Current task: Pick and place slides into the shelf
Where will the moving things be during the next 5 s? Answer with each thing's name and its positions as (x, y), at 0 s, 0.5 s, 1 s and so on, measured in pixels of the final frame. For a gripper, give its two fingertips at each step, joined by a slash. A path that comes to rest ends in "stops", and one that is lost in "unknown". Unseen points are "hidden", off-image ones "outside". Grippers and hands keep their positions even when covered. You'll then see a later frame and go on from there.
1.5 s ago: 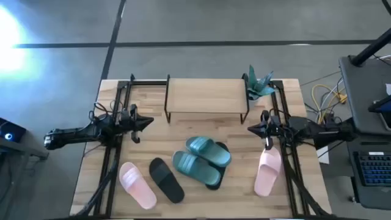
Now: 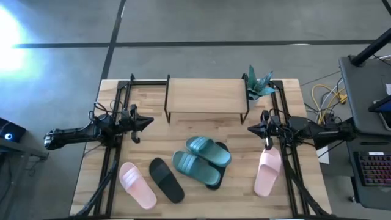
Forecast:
robot's right gripper: (247, 129)/(247, 129) (247, 129)/(247, 129) (248, 127)/(248, 127) (255, 113)/(255, 113) (244, 113)/(244, 113) (247, 143)/(247, 143) (252, 150)/(252, 150) (216, 151)/(216, 151) (200, 150)/(204, 149) (198, 145)/(205, 145) (201, 139)/(202, 139)

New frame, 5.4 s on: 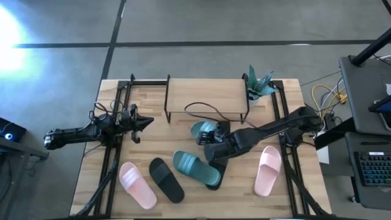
teal slide sandal: (213, 137) (215, 123) (216, 109) (218, 95) stops
robot's left gripper: (155, 121)/(155, 121) (155, 120)/(155, 121) (155, 121)/(155, 121) (155, 121)/(155, 121) (155, 121)/(155, 121) (155, 121)/(155, 121) (155, 121)/(155, 121) (154, 118)/(154, 118) (133, 103)/(132, 103) (150, 120)/(150, 120) (163, 140)/(162, 140)
robot's right gripper: (207, 132)/(207, 132) (222, 96)/(222, 97) (218, 87)/(218, 88) (218, 85)/(218, 85) (217, 85)/(219, 88) (216, 83)/(220, 87) (200, 107)/(207, 106) (198, 124)/(205, 121) (199, 121)/(205, 118) (194, 121)/(200, 118) (183, 104)/(188, 100)

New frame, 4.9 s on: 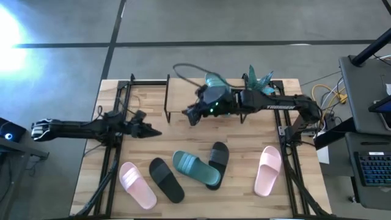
teal slide sandal: (196, 168) (196, 168) (196, 168) (196, 168) (197, 168) (198, 168) (194, 163) (187, 155) (188, 155) (188, 157) (192, 156)
robot's left gripper: (163, 135)/(161, 135) (167, 147)/(167, 147) (173, 158)/(174, 159) (179, 160)/(181, 161) (184, 161)/(186, 162) (188, 162)/(188, 162) (186, 163)/(186, 163) (174, 153)/(174, 153) (174, 153)/(174, 153) (174, 151)/(174, 151) (181, 152)/(181, 152)
robot's right gripper: (183, 111)/(188, 107) (190, 88)/(197, 85) (191, 94)/(198, 91) (191, 97)/(198, 94) (193, 98)/(199, 95) (193, 99)/(200, 95) (195, 99)/(201, 96) (205, 117)/(212, 110) (200, 146)/(203, 138) (195, 151)/(197, 142) (193, 153)/(194, 144)

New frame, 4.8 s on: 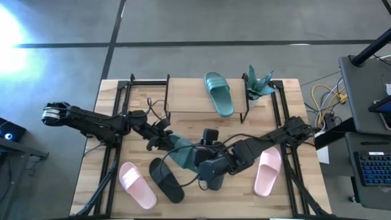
teal slide sandal: (191, 155) (194, 157) (197, 159) (198, 154) (195, 125) (197, 90) (196, 94) stops
robot's left gripper: (178, 150)/(178, 150) (182, 152)/(182, 152) (182, 150)/(181, 150) (177, 144)/(176, 145) (170, 144)/(166, 147) (168, 141)/(165, 144) (169, 141)/(167, 144) (168, 139)/(166, 142) (170, 124)/(167, 125) (178, 115)/(178, 115) (182, 96)/(182, 96)
robot's right gripper: (193, 153)/(194, 145) (194, 149)/(195, 144) (195, 144)/(195, 144) (198, 145)/(198, 145) (197, 124)/(197, 124) (206, 81)/(207, 81) (204, 85)/(204, 85) (206, 89)/(211, 87) (201, 83)/(206, 80) (222, 85)/(222, 84) (223, 91)/(223, 91)

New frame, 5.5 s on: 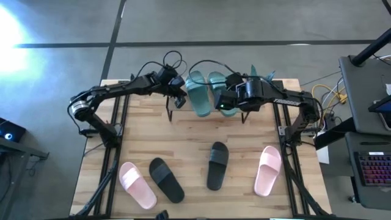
robot's left gripper: (186, 92)/(186, 92) (188, 85)/(188, 85) (188, 87)/(188, 87) (188, 87)/(188, 87) (187, 88)/(187, 88) (182, 88)/(182, 88) (180, 83)/(180, 83) (183, 71)/(183, 71) (189, 73)/(189, 73) (185, 76)/(185, 76) (194, 94)/(194, 94)
robot's right gripper: (233, 84)/(233, 84) (239, 89)/(239, 89) (250, 96)/(250, 96) (243, 98)/(243, 98) (239, 93)/(239, 93) (229, 100)/(229, 100) (226, 101)/(226, 101) (227, 102)/(227, 102) (231, 96)/(231, 96) (232, 99)/(232, 99) (226, 99)/(226, 99)

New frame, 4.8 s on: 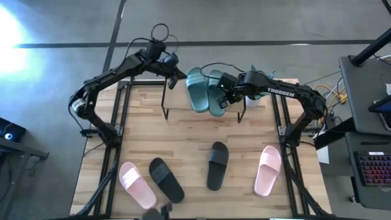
robot's left gripper: (187, 79)/(187, 79) (199, 99)/(199, 99) (195, 104)/(195, 104) (192, 103)/(192, 103) (190, 103)/(190, 103) (187, 101)/(187, 101) stops
robot's right gripper: (230, 99)/(230, 99) (223, 100)/(223, 100) (220, 96)/(220, 96) (218, 92)/(218, 92) (215, 90)/(215, 90) (215, 90)/(215, 90) (220, 102)/(220, 102) (220, 112)/(220, 112) (214, 107)/(214, 107) (230, 112)/(230, 112) (220, 112)/(220, 112)

